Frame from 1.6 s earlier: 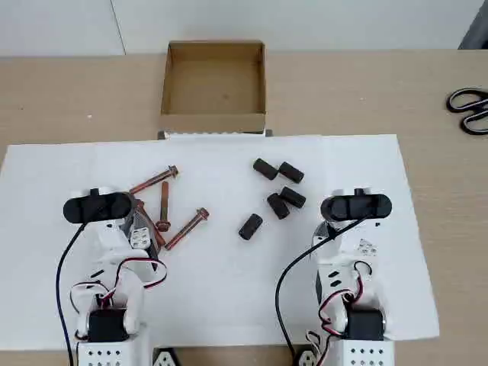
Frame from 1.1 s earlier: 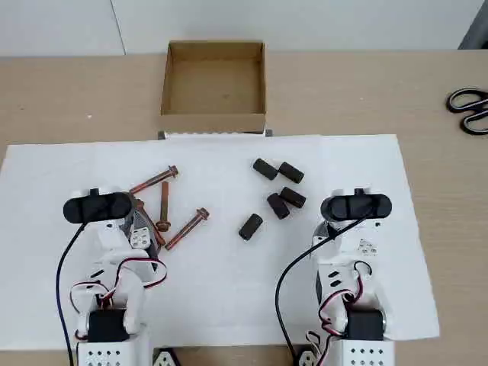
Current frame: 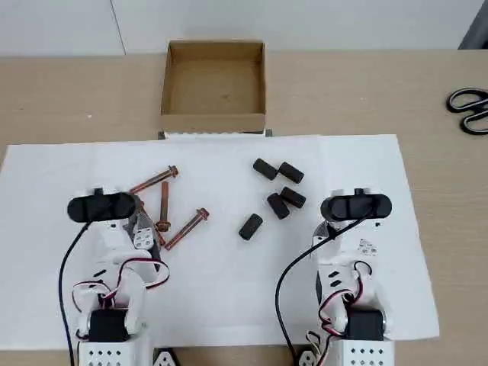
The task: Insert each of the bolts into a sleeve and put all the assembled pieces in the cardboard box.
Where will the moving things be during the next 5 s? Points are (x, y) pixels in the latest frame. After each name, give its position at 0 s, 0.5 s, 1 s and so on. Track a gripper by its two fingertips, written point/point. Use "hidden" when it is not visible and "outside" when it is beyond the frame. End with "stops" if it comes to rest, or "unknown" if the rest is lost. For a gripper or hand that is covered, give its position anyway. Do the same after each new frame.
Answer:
black sleeve: (291, 172) (291, 172) (291, 172) (291, 172) (291, 172) (291, 172) (290, 173) (290, 174) (300, 170) (340, 179) (371, 207)
left gripper: (133, 201)/(139, 201) (117, 199)/(125, 199) (102, 197)/(112, 198) (110, 189)/(125, 192) (115, 197)/(131, 201) (119, 199)/(135, 204) (129, 206)/(145, 212) (129, 206)/(145, 212) (132, 202)/(148, 208) (145, 189)/(160, 196) (165, 201)/(181, 209)
right gripper: (338, 204)/(331, 205) (345, 181)/(336, 184) (353, 158)/(341, 163) (325, 158)/(311, 169) (298, 165)/(286, 179) (295, 163)/(284, 176) (294, 166)/(284, 178) (293, 167)/(284, 178) (304, 162)/(294, 173) (345, 172)/(332, 179) (376, 200)/(362, 206)

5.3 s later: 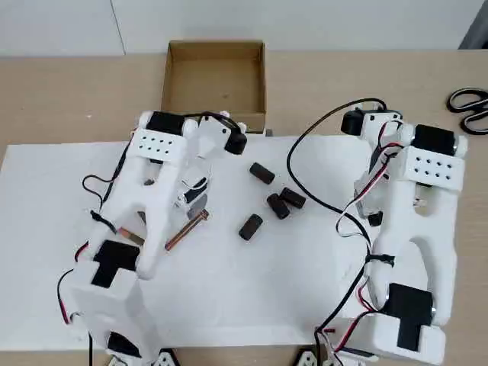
black sleeve: (373, 213) (373, 213) (373, 213) (370, 212) hidden hidden hidden hidden hidden (245, 230) (244, 231)
rusty bolt: (188, 229) (188, 229) (188, 229) (187, 228) (186, 215) (180, 193) (170, 188) (177, 195) (188, 197) (212, 205) (227, 214)
left gripper: (176, 210)/(191, 219) (185, 214)/(199, 224) (185, 218)/(200, 228) (186, 219)/(198, 228) (186, 205)/(194, 211) (178, 181)/(188, 184) (165, 176)/(178, 176) (164, 184)/(179, 180) (171, 187)/(186, 181) (194, 194)/(210, 187) (211, 204)/(226, 198)
right gripper: (379, 206)/(364, 211) (379, 206)/(364, 211) (379, 206)/(364, 211) (376, 205)/(362, 211) (374, 215)/(360, 220) (370, 228)/(353, 232) (355, 224)/(339, 229) (308, 215)/(295, 224) (263, 220)/(252, 231) (252, 223)/(240, 235) (250, 225)/(239, 236)

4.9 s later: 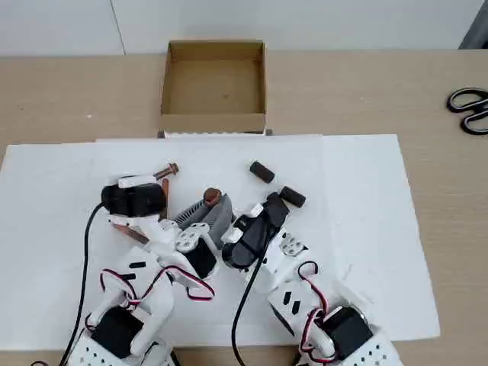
black sleeve: (245, 230) (241, 233) (240, 232) (240, 231) (241, 195) (243, 150) (244, 104) hidden hidden hidden (251, 82)
rusty bolt: (225, 211) (234, 227) (237, 229) (240, 231) (241, 195) (243, 149) (244, 104) hidden hidden hidden (249, 80)
left gripper: (209, 200)/(225, 194) (217, 220)/(233, 217) (214, 213)/(233, 224) (210, 207)/(233, 231) (193, 204)/(212, 224) (173, 202)/(186, 212) (153, 199)/(161, 201) (149, 199)/(156, 199) stops
right gripper: (251, 224)/(239, 236) (247, 226)/(236, 238) (246, 226)/(235, 238) (246, 226)/(234, 237) (247, 191)/(235, 200) (250, 147)/(237, 154) (252, 103)/(238, 108) (253, 88)/(240, 95) (254, 81)/(241, 89) (256, 78)/(241, 88) (263, 81)/(245, 92)

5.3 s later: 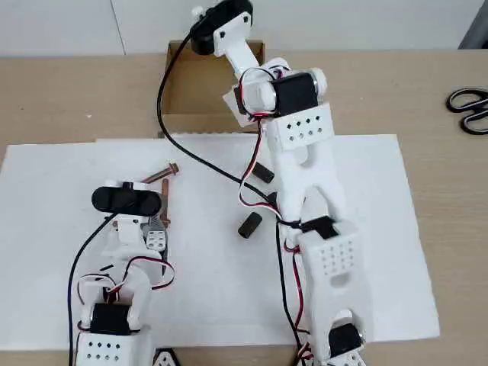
left gripper: (149, 199)/(156, 199) (144, 199)/(151, 199) (141, 200)/(148, 200) (141, 200)/(148, 200) (141, 200)/(148, 200) (141, 200)/(148, 200) (141, 200)/(148, 200) (144, 199)/(150, 199) (139, 190)/(147, 191) (133, 172)/(144, 181) (150, 158)/(163, 175)
right gripper: (271, 82)/(252, 94) (268, 130)/(251, 143) (266, 163)/(252, 179) (267, 164)/(255, 180) (267, 165)/(256, 181) (267, 167)/(257, 180) (266, 166)/(256, 178) (281, 148)/(269, 158) (325, 157)/(311, 164) (351, 201)/(337, 207) (347, 229)/(333, 235)

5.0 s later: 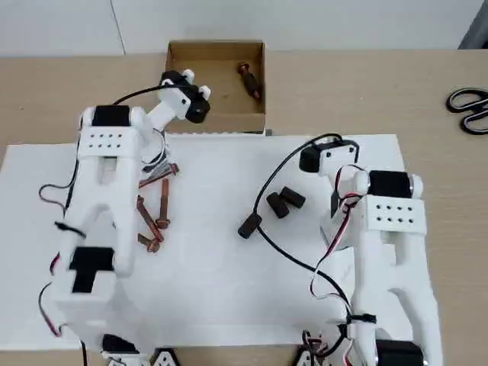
rusty bolt: (156, 178) (156, 178) (156, 178) (156, 178) (156, 177) (156, 176) (154, 172) (150, 165) (152, 148) (159, 131) (182, 166)
left gripper: (149, 158)/(162, 175) (153, 159)/(165, 175) (153, 157)/(165, 174) (153, 156)/(165, 172) (154, 161)/(163, 175) (155, 168)/(162, 177) (154, 167)/(159, 175) (151, 160)/(157, 167) (153, 141)/(159, 149) (159, 120)/(167, 127) (179, 146)/(190, 149)
right gripper: (347, 229)/(333, 235) (345, 236)/(331, 242) (345, 236)/(331, 242) (345, 236)/(331, 242) (345, 236)/(331, 242) (345, 236)/(331, 242) (345, 235)/(331, 241) (346, 233)/(332, 240) (353, 229)/(339, 235) (364, 223)/(349, 228) (359, 217)/(342, 222)

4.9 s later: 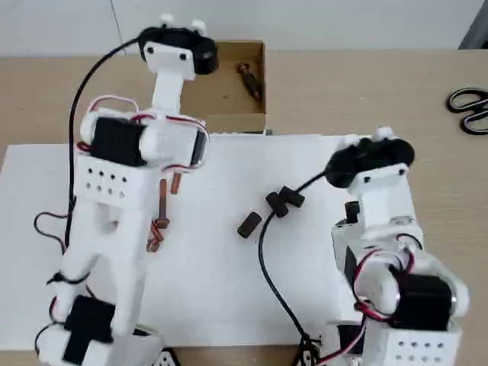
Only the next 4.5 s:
black sleeve: (353, 213) (336, 232) (288, 224) (251, 228) (240, 231) (238, 231) (235, 232) stops
rusty bolt: (180, 164) (196, 181) (195, 201) (197, 204) (205, 201) (205, 202) (206, 203) (211, 209) (220, 219) (229, 229)
left gripper: (177, 143)/(188, 146) (191, 162)/(204, 164) (181, 185)/(196, 183) (180, 190)/(197, 185) (186, 188)/(204, 182) (186, 189)/(204, 183) (186, 189)/(204, 183) (192, 195)/(210, 190) (202, 205)/(219, 203) (212, 214)/(229, 215)
right gripper: (361, 216)/(344, 220) (344, 226)/(327, 230) (295, 220)/(280, 229) (258, 223)/(245, 234) (247, 226)/(235, 237) (245, 226)/(233, 237) (243, 227)/(230, 238) stops

